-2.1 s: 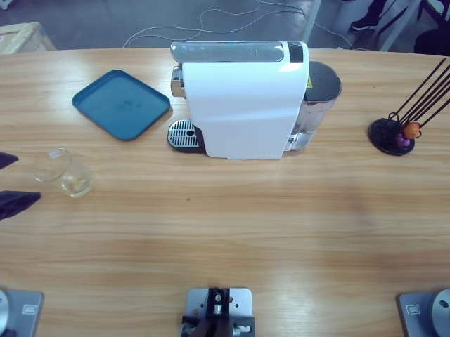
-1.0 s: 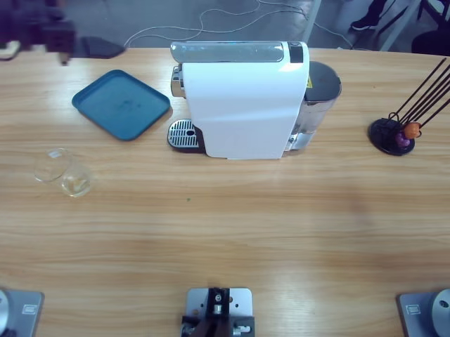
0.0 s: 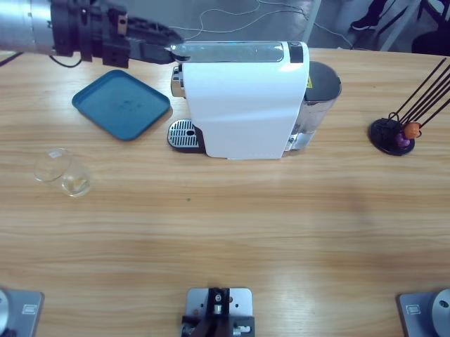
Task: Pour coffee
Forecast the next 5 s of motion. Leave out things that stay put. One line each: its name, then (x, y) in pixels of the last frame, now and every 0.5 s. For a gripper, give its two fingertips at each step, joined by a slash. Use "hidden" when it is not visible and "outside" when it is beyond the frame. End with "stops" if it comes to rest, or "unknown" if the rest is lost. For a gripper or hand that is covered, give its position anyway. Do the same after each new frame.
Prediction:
chrome coffee machine lever: (227, 51) (251, 36) (275, 21) (280, 18) stops
left gripper: (184, 41)/(181, 57) outside outside (76, 79)/(117, 118) (70, 92)/(117, 129) (69, 95)/(117, 130) (68, 95)/(117, 129) (66, 95)/(115, 128) (66, 95)/(115, 128) (66, 98)/(115, 131) (66, 103)/(114, 136)
right gripper: outside outside (432, 183)/(449, 165) (430, 139)/(449, 134) (410, 127)/(449, 129) (399, 130)/(441, 125) (398, 134)/(435, 127) (399, 136)/(428, 128) (404, 133)/(422, 125) (403, 133)/(424, 126) (398, 131)/(436, 127)

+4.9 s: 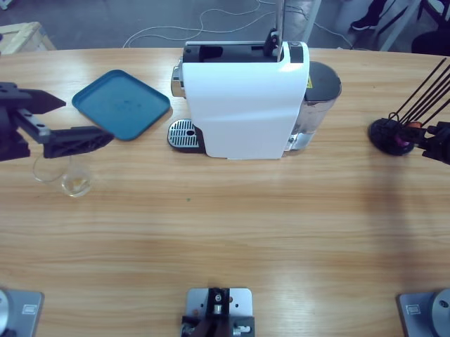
orange coffee capsule: (413, 129) (413, 129) (413, 128) (414, 127) (415, 126) hidden hidden (329, 0) (166, 8) (183, 16) (200, 23)
left gripper: (66, 103)/(115, 136) (65, 105)/(113, 137) (64, 106)/(112, 137) (63, 106)/(111, 138) (62, 107)/(110, 138) (62, 109)/(110, 140) (63, 111)/(110, 142) (51, 111)/(98, 142) (27, 117)/(72, 143) (27, 122)/(73, 149) (28, 128)/(74, 155)
right gripper: (398, 132)/(436, 128) (398, 128)/(437, 123) (402, 129)/(433, 123) (405, 130)/(428, 122) (409, 131)/(424, 122) outside outside (332, 15)/(335, 0) (174, 23)/(176, 1) (189, 30)/(192, 9) (205, 36)/(209, 17)

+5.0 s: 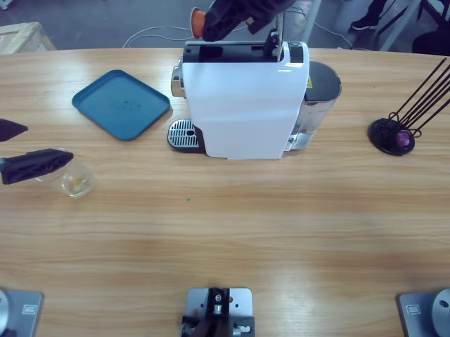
chrome coffee machine lever: (280, 18) (280, 18) (280, 18) (280, 18) (280, 18) (280, 18) (280, 18) (280, 18) (280, 18) (282, 18) (266, 17)
orange coffee capsule: (200, 23) (204, 39) (210, 44) (211, 43) (204, 39) (201, 39) (203, 44) hidden hidden hidden hidden
left gripper: (28, 128)/(74, 155) (29, 129)/(75, 156) (30, 131)/(76, 157) (31, 133)/(76, 160) (32, 137)/(77, 162) (33, 138)/(77, 164) (34, 138)/(78, 164) (34, 136)/(78, 161) (31, 132)/(76, 156) (24, 124)/(67, 147) (22, 113)/(64, 142)
right gripper: (205, 36)/(209, 17) (206, 51)/(211, 33) (210, 56)/(215, 38) (211, 56)/(216, 39) (206, 54)/(211, 35) (204, 53)/(209, 35) (206, 57)/(211, 40) (198, 60)/(217, 22) (208, 56)/(236, 4) outside outside

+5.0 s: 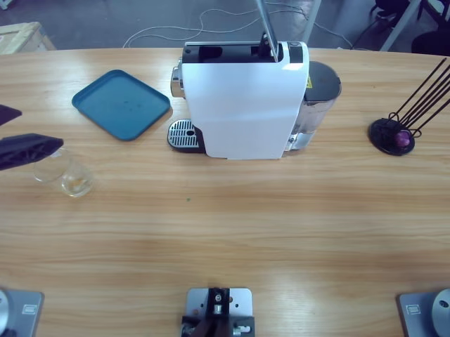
chrome coffee machine lever: (266, 17) (245, 28) (224, 39) (224, 41) (224, 41) (224, 42) (226, 49) hidden (227, 51) stops
left gripper: (22, 113)/(64, 142) (20, 114)/(62, 143) (19, 115)/(60, 144) (18, 116)/(60, 145) (18, 116)/(60, 145) (12, 116)/(53, 145) (8, 119)/(48, 148) (3, 121)/(41, 150) (0, 99)/(36, 128) (1, 144)/(59, 158) (14, 159)/(76, 164)
right gripper: outside outside (205, 38)/(210, 32) (204, 39)/(208, 33) (205, 41)/(209, 34) (207, 43)/(211, 36) (209, 53)/(213, 47) (197, 59)/(206, 41) (249, 80)/(298, 29) (353, 134)/(403, 100) (378, 184)/(423, 151)

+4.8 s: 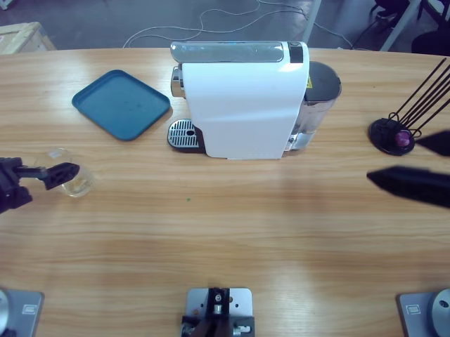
clear glass cup: (64, 173) (64, 173) (64, 173) (64, 173) (65, 166) (82, 159) (132, 133) (172, 113) (174, 117) stops
left gripper: (17, 160)/(79, 166) (11, 157)/(70, 160) (22, 158)/(78, 161) (39, 164)/(90, 168) (49, 161)/(88, 166) (82, 141)/(107, 178) (131, 117)/(150, 149) (172, 98)/(186, 127) (166, 104)/(182, 134) (116, 114)/(140, 148) (65, 125)/(98, 162)
right gripper: (366, 175)/(415, 141) (396, 199)/(436, 166) (393, 203)/(434, 171) (392, 204)/(433, 171) (392, 204)/(433, 171) (389, 160)/(440, 126) outside outside outside outside outside

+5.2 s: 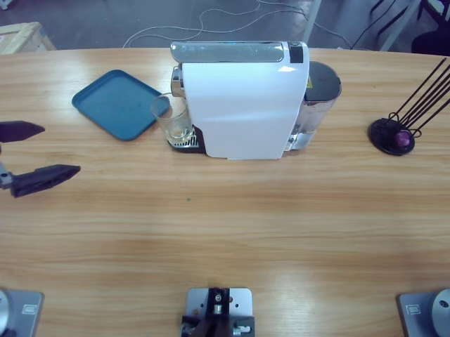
left gripper: (45, 129)/(81, 168) (43, 124)/(80, 162) (43, 120)/(80, 158) (44, 121)/(82, 159) (45, 121)/(82, 159) (48, 121)/(85, 159) (50, 123)/(87, 161) (56, 123)/(92, 161) (62, 123)/(97, 161) (67, 124)/(102, 161) (70, 125)/(103, 163)
right gripper: outside outside outside (296, 25)/(299, 21) (298, 29)/(300, 25) (295, 36)/(298, 32) (294, 40)/(301, 35) (292, 34)/(317, 25) (290, 28)/(332, 16) (291, 24)/(348, 9) (305, 25)/(364, 10)

